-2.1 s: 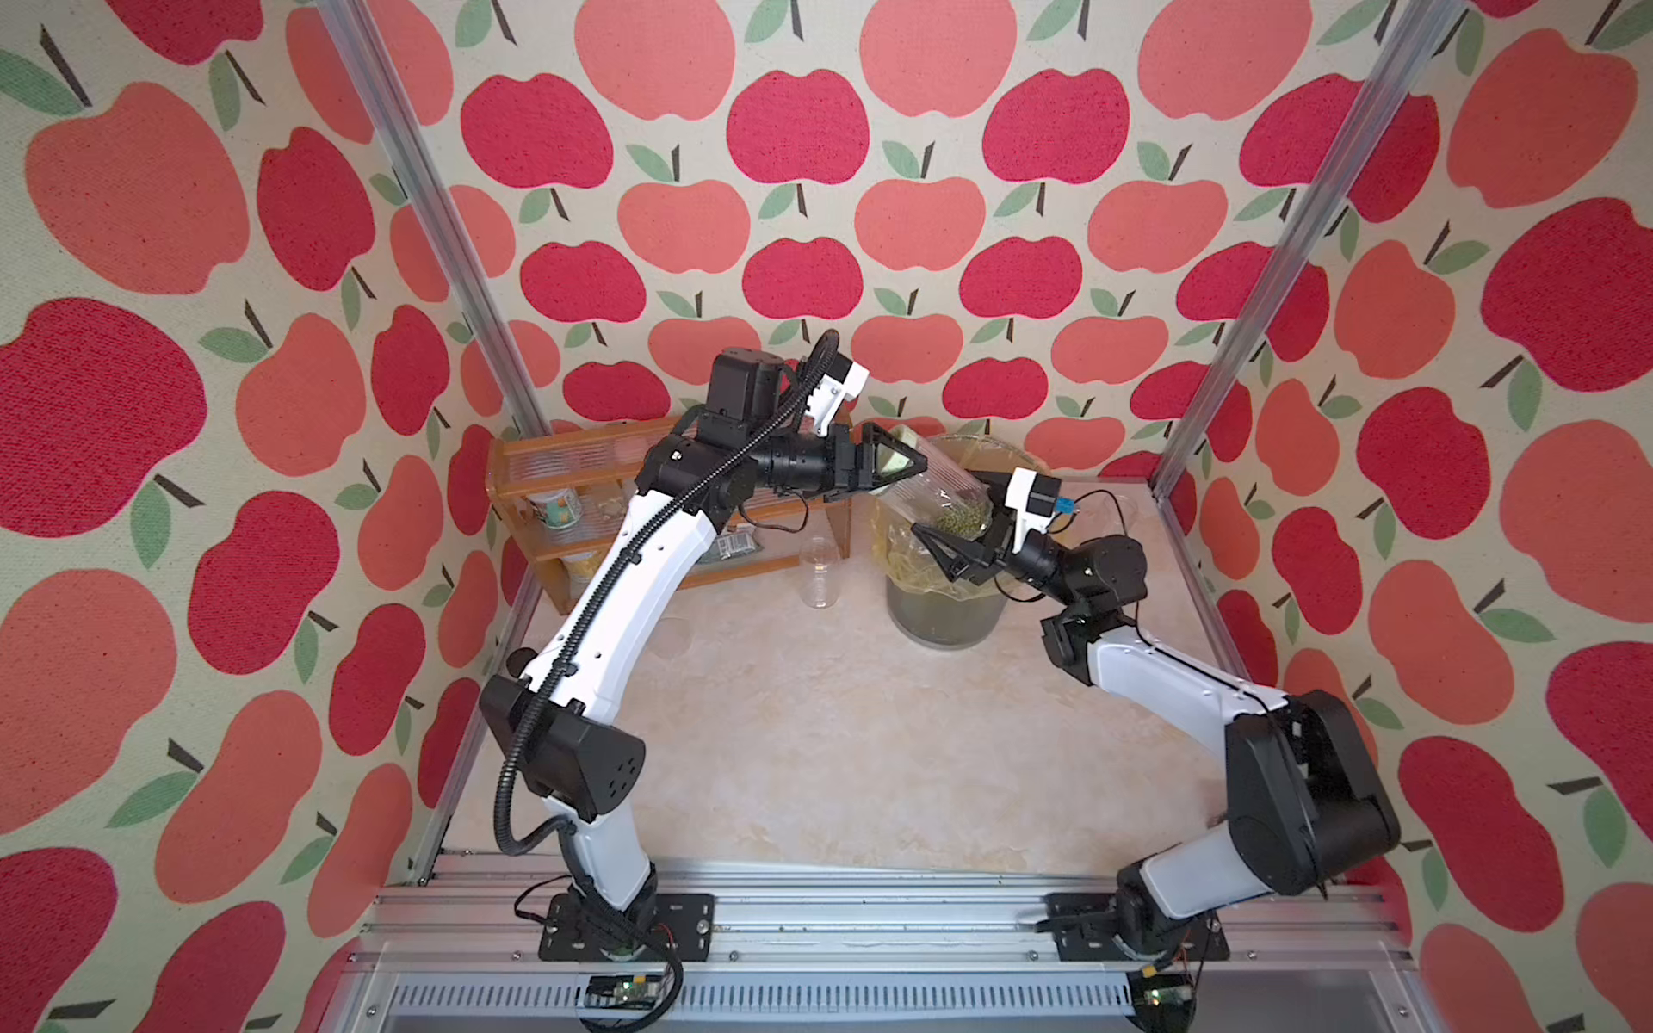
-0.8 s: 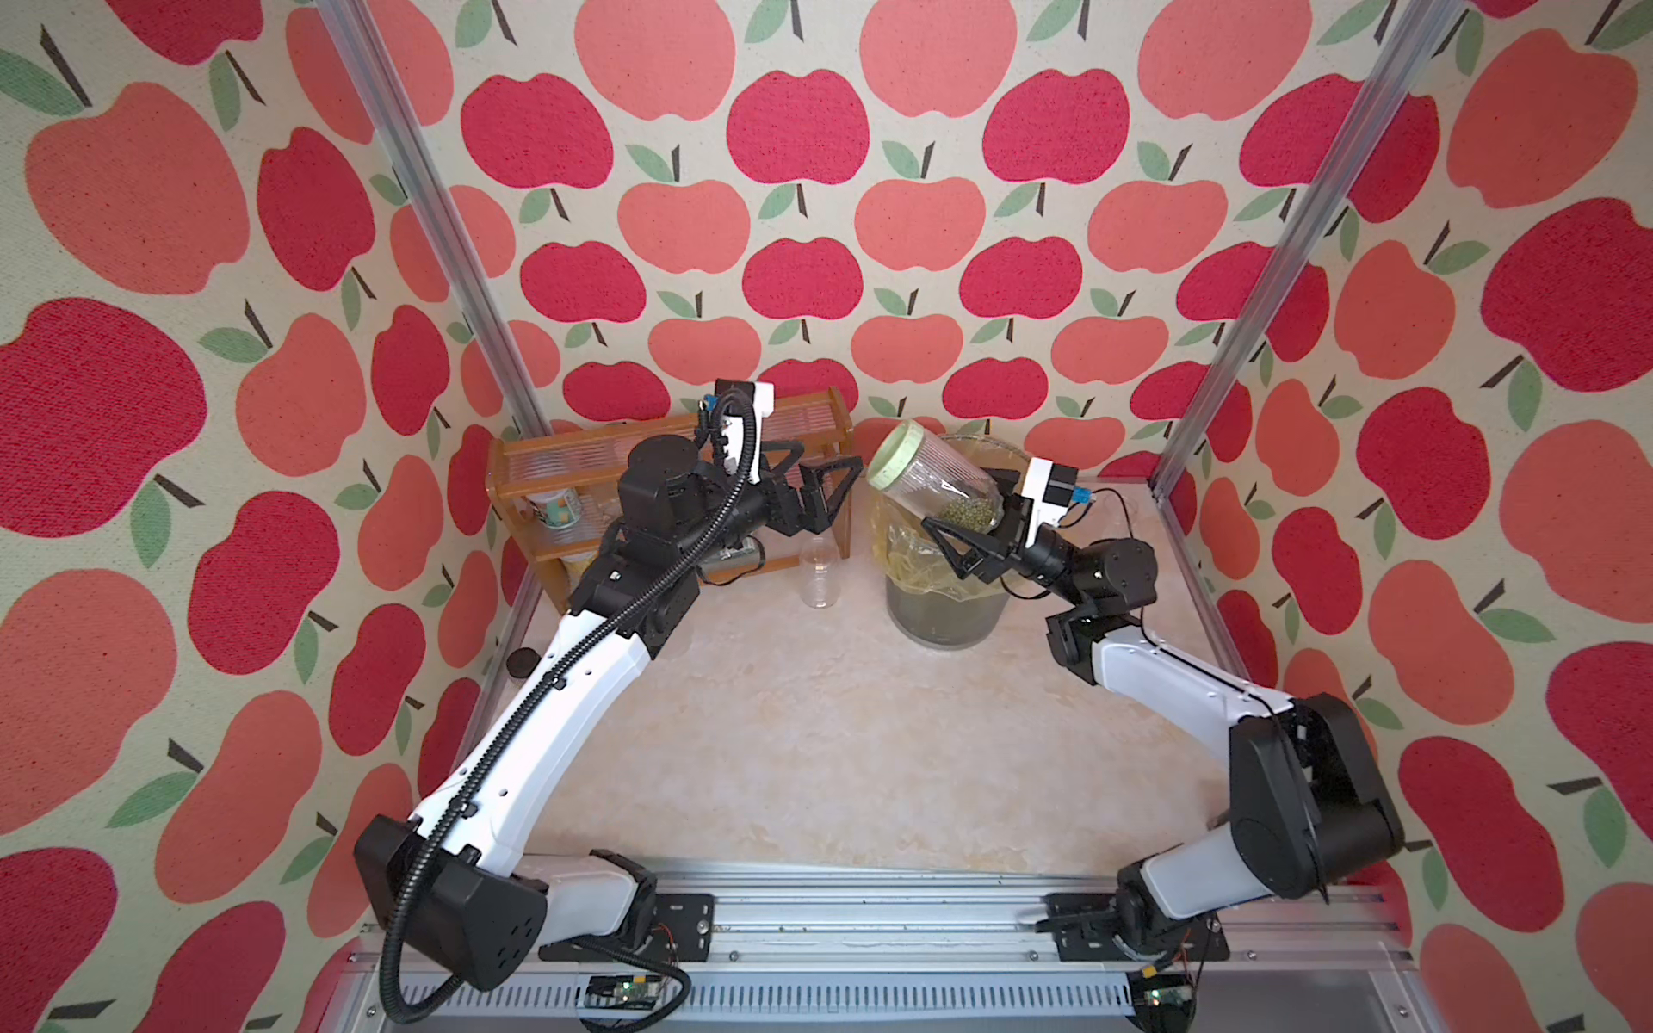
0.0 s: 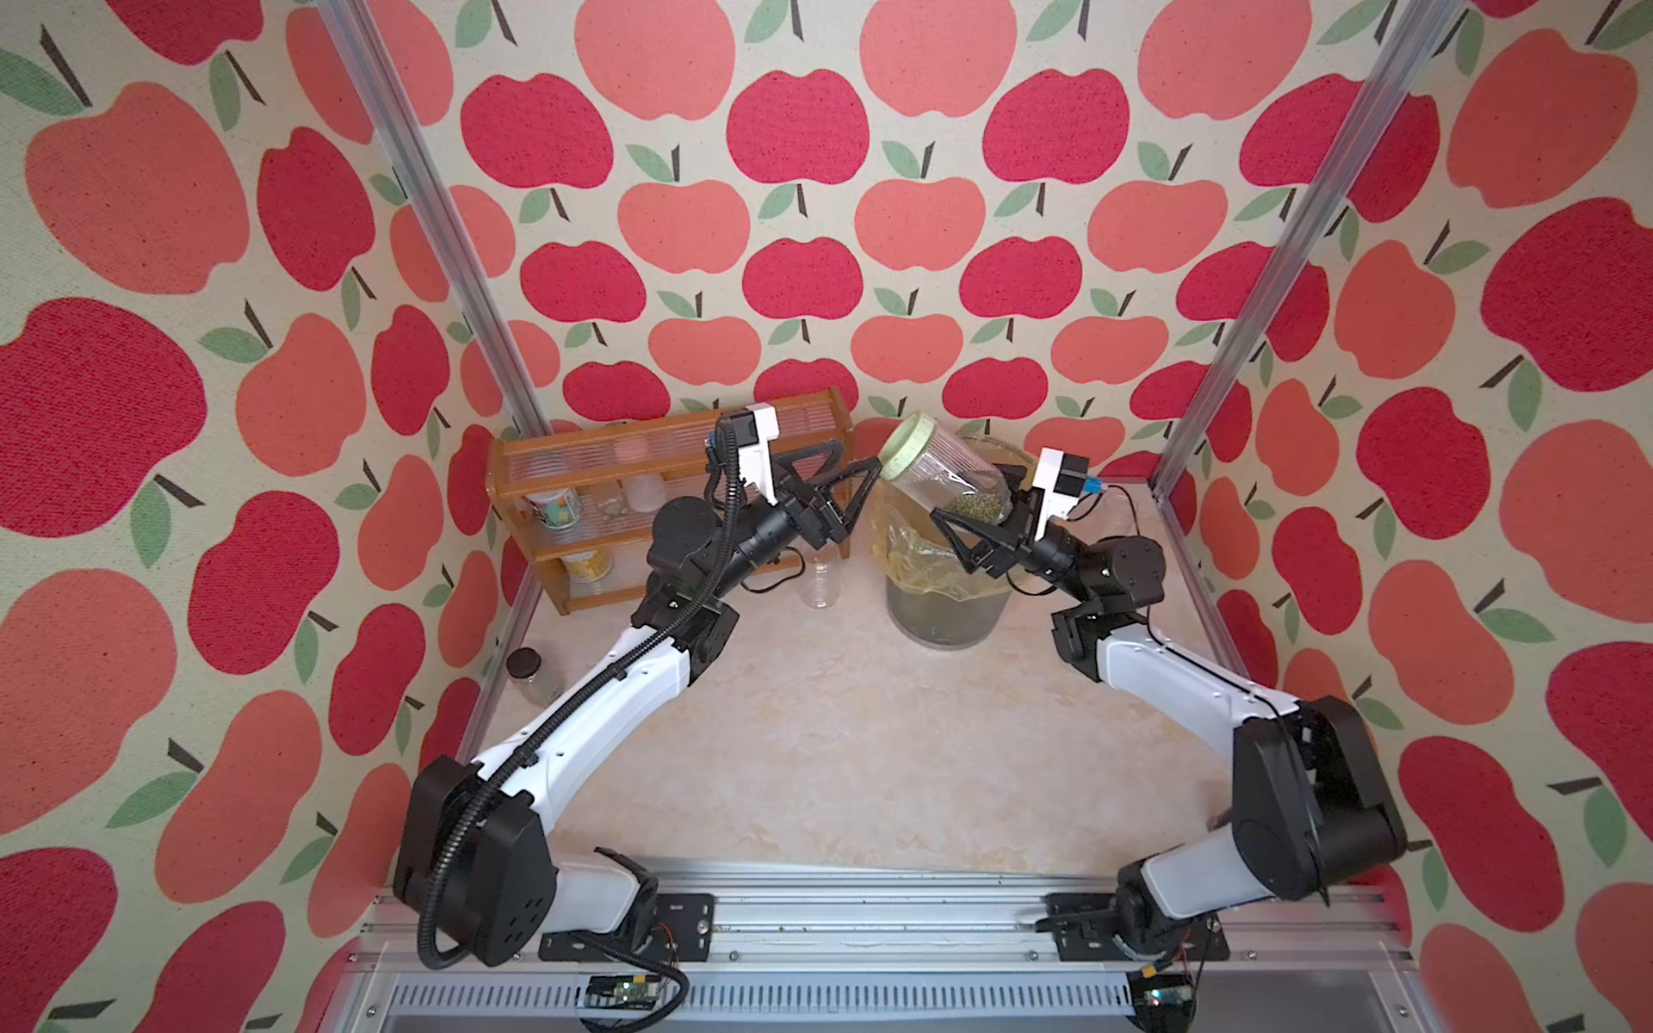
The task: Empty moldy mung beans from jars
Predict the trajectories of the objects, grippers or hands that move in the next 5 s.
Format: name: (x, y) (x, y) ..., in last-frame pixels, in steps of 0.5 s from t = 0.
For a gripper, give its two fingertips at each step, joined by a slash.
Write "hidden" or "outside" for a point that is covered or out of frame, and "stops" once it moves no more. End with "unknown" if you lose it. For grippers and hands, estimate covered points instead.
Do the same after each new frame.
robot's left gripper: (843, 445)/(877, 462) (882, 452)/(914, 471) (888, 451)/(917, 466) (894, 445)/(919, 456) (906, 434)/(927, 441) (912, 428)/(934, 429) (917, 428)/(943, 426) (918, 434)/(944, 428) (911, 444)/(944, 431) stops

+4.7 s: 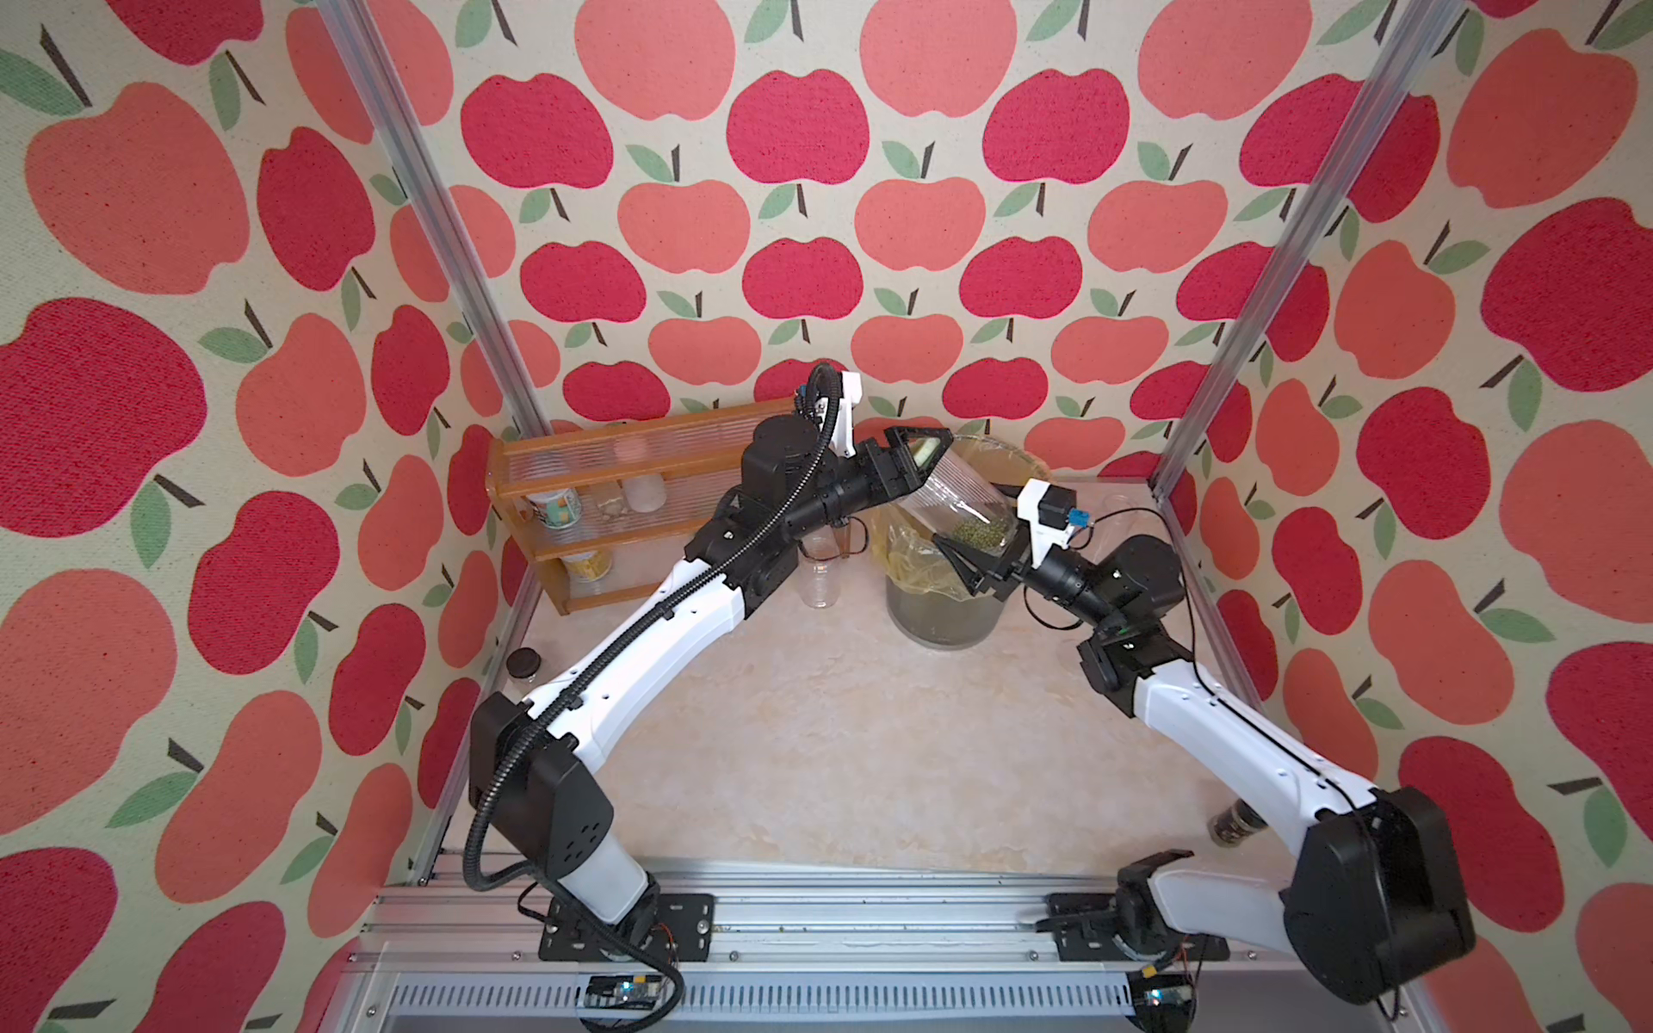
green jar lid: (922, 455) (922, 450) (921, 445) (915, 432) (913, 428) (889, 425) (821, 449) (733, 536) (726, 636) (733, 681) (733, 682)
robot's left gripper: (909, 451)/(946, 435) (909, 448)/(947, 429) (913, 449)/(950, 428) (900, 441)/(940, 418) (903, 437)/(941, 412) (867, 414)/(904, 385) (816, 461)/(855, 439) (695, 543)/(753, 532) (688, 629)/(746, 624) (682, 629)/(744, 624) (689, 547)/(756, 532)
robot's right gripper: (935, 535)/(970, 485) (936, 532)/(975, 481) (937, 530)/(978, 480) (940, 523)/(985, 471) (941, 518)/(987, 466) (941, 525)/(984, 471) (964, 520)/(1009, 469) (969, 522)/(1014, 472) (966, 526)/(1007, 479) stops

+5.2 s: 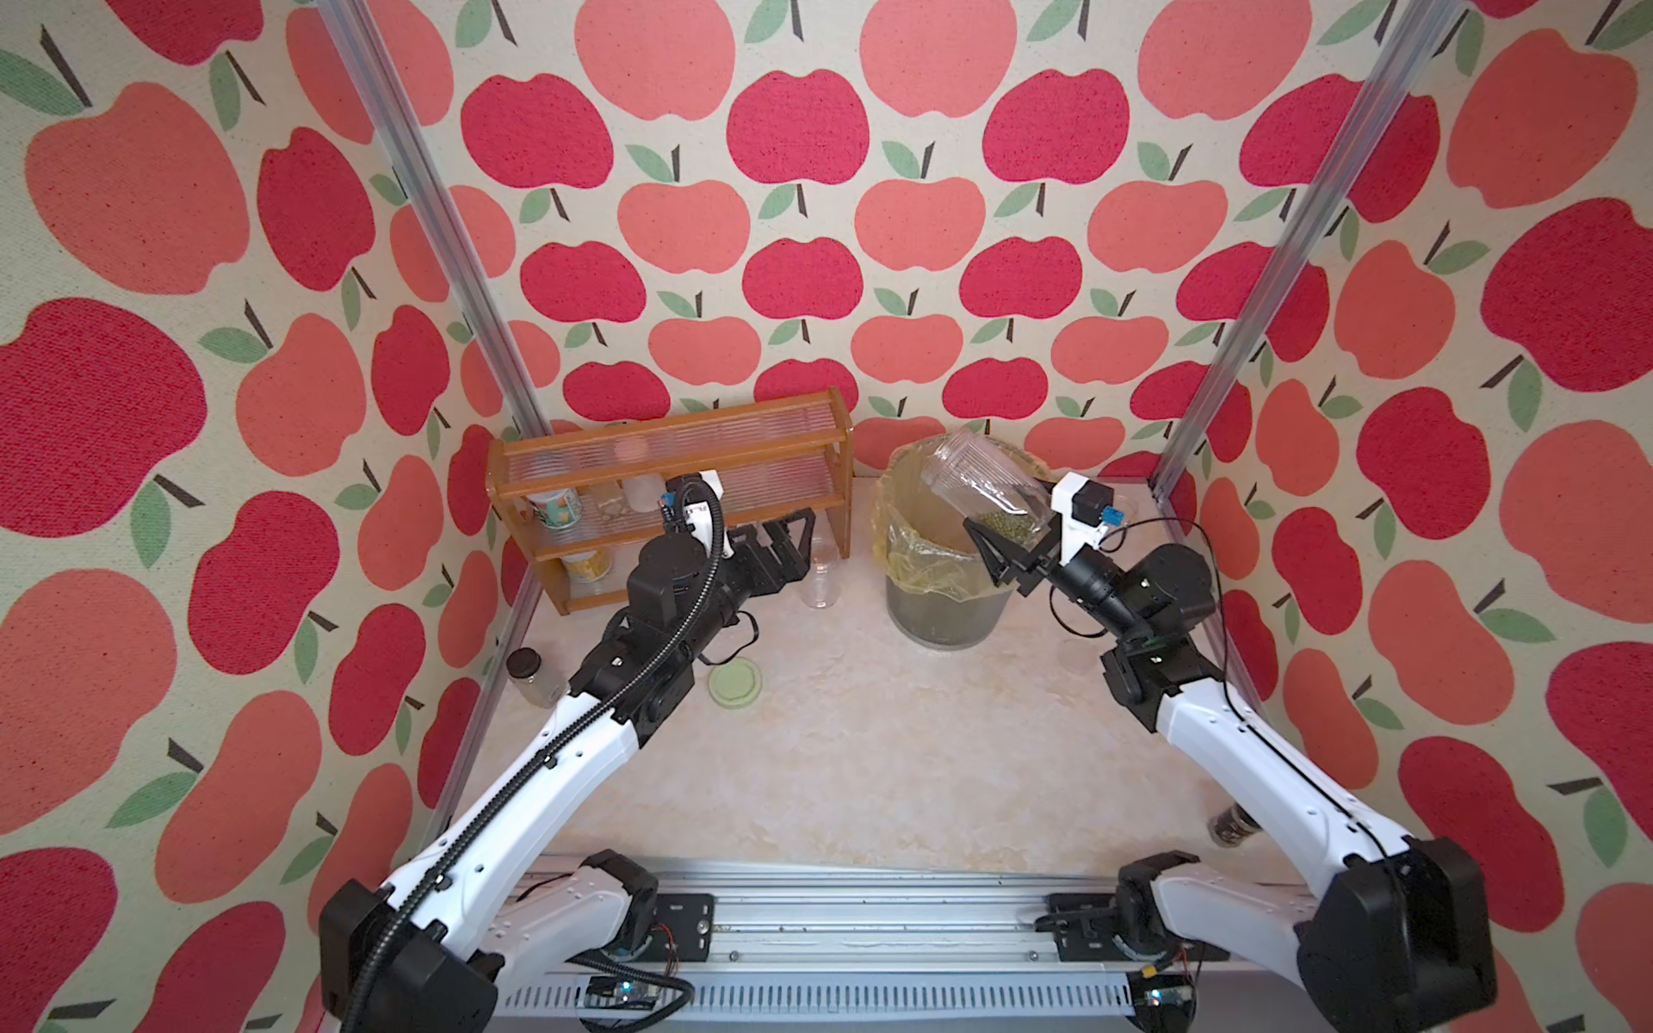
robot's left gripper: (754, 528)/(810, 513) (857, 476)/(902, 466) (908, 468)/(946, 460) (927, 466)/(962, 455) (944, 456)/(977, 442) (953, 445)/(980, 432) stops
robot's right gripper: (968, 519)/(1012, 477) (972, 512)/(1018, 468) (968, 511)/(1012, 470) (967, 505)/(1009, 466) (960, 503)/(998, 466) (958, 494)/(996, 457) stops

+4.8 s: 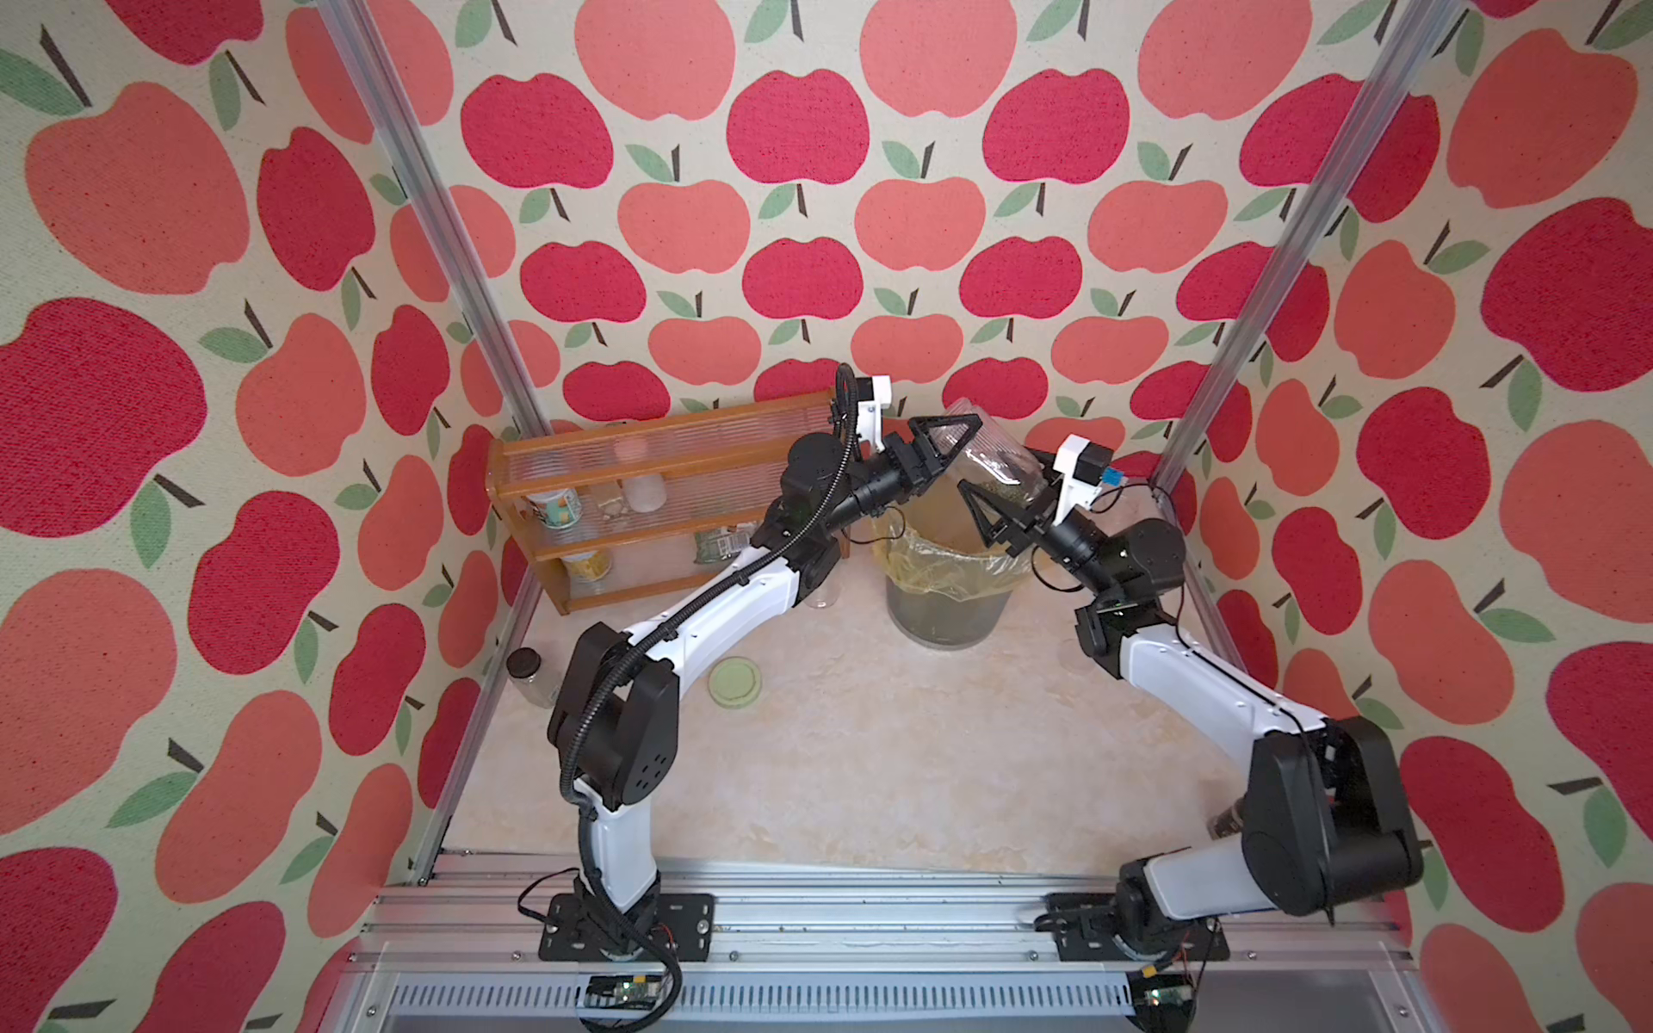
robot's left gripper: (961, 445)/(980, 423) (961, 447)/(979, 424) (948, 457)/(978, 432) (880, 432)/(936, 430) (811, 478)/(880, 495) (781, 495)/(851, 513) (775, 494)/(845, 511) (774, 490)/(844, 507) (801, 469)/(863, 480) (871, 439)/(915, 452) (890, 447)/(924, 442)
robot's right gripper: (961, 482)/(995, 445) (961, 481)/(996, 445) (961, 494)/(995, 461) (987, 490)/(1030, 462) (973, 486)/(1020, 475) (969, 481)/(1020, 461) (959, 471)/(1010, 451) (986, 472)/(1039, 457) (989, 501)/(1039, 476) (955, 509)/(1008, 459) (949, 486)/(1005, 436)

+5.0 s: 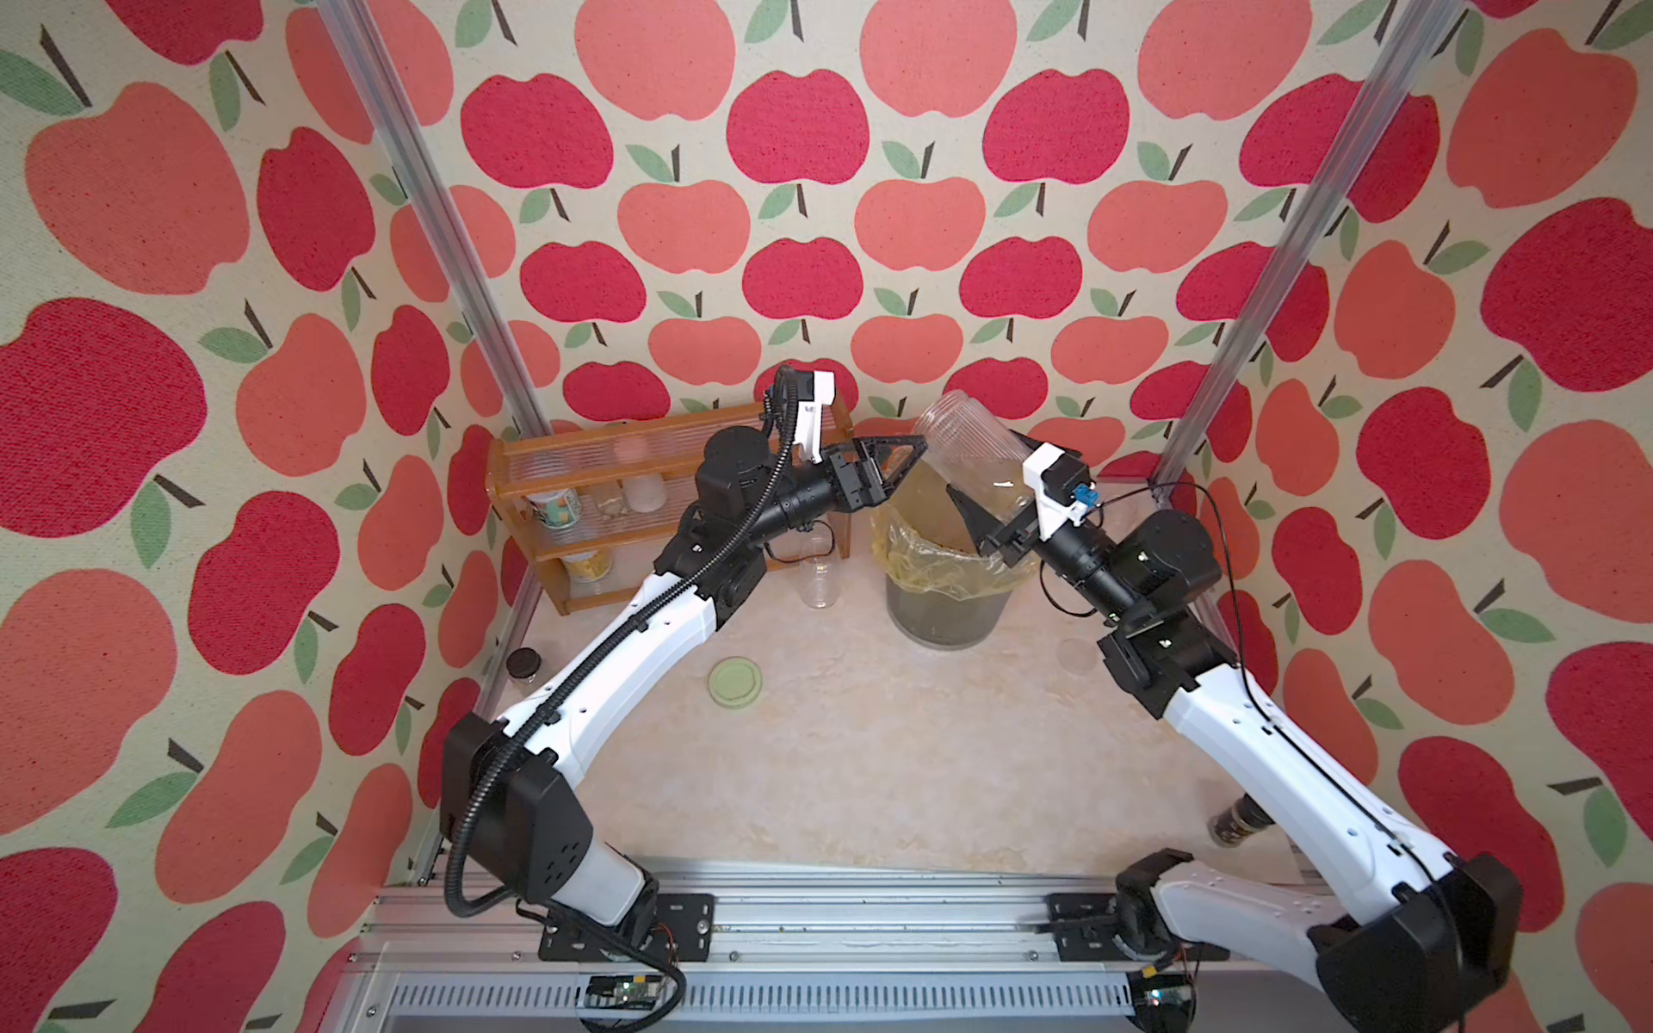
large clear jar: (976, 455) (966, 457) (954, 447) (945, 443) (939, 446) (927, 451) (916, 450) (893, 439) (882, 441) (826, 447) (743, 473)
robot's left gripper: (890, 447)/(924, 442) (921, 432)/(945, 424) (927, 421)/(951, 410) (939, 427)/(963, 416) (931, 430)/(953, 416) (909, 429)/(945, 431) (896, 430)/(935, 439) (873, 418)/(914, 424) (860, 424)/(902, 428) (833, 429)/(877, 432) (715, 452)/(774, 458)
robot's right gripper: (949, 486)/(1005, 436) (937, 488)/(989, 438) (927, 475)/(978, 426) (915, 471)/(964, 421) (910, 473)/(957, 423) (903, 486)/(947, 431) (902, 495)/(951, 437) (928, 477)/(986, 432) (969, 455)/(1033, 429) (984, 462)/(1049, 441) (1013, 482)/(1082, 461)

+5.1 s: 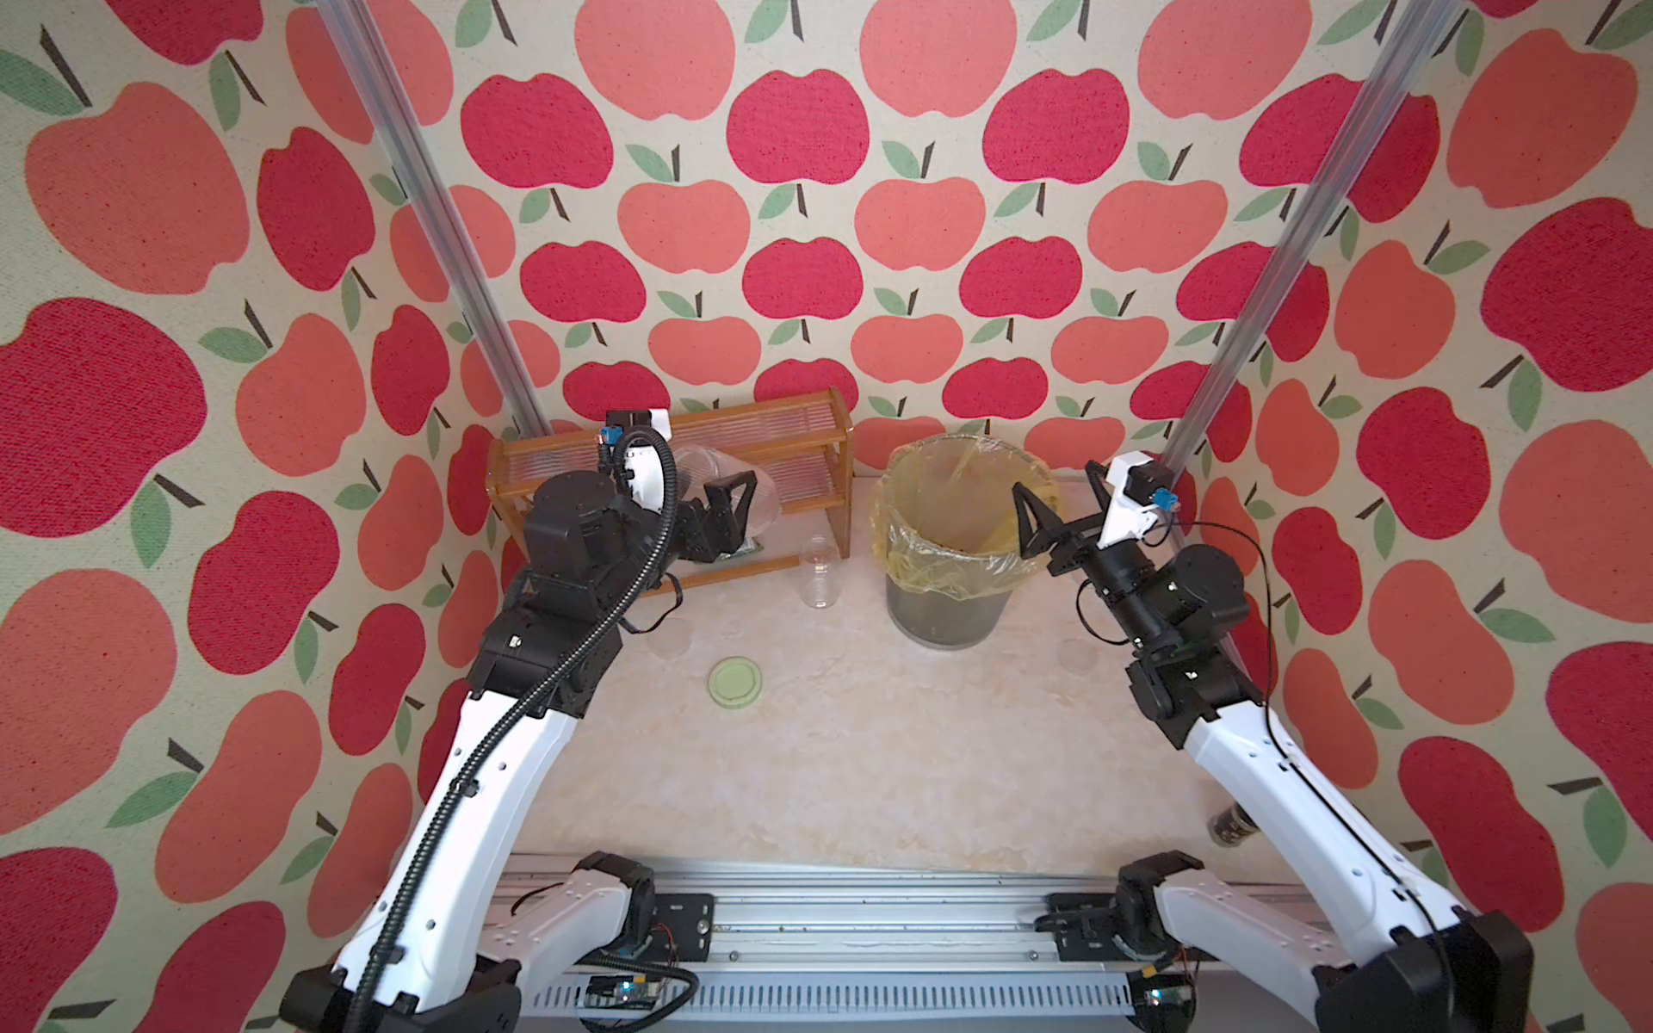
large clear jar: (715, 488) (697, 547) (727, 560) (798, 611) (832, 635) (842, 640) stops
robot's left gripper: (692, 474)/(753, 477) (676, 553)/(736, 554) (702, 559)/(756, 559) (773, 596)/(822, 606) (809, 619)/(856, 633) (818, 615)/(870, 633) (823, 594)/(881, 617) (756, 562)/(824, 585) (636, 578)/(708, 577) (607, 606)/(675, 599) (599, 637)/(663, 625)
robot's right gripper: (1017, 485)/(1087, 465) (1023, 507)/(1093, 489) (1026, 528)/(1096, 510) (1025, 531)/(1094, 515) (1032, 539)/(1100, 525) (1036, 541)/(1105, 528) (1035, 541)/(1104, 528) (1049, 552)/(1123, 541) (1081, 625)/(1158, 629) (1075, 624)/(1146, 630) (1067, 625)/(1135, 629)

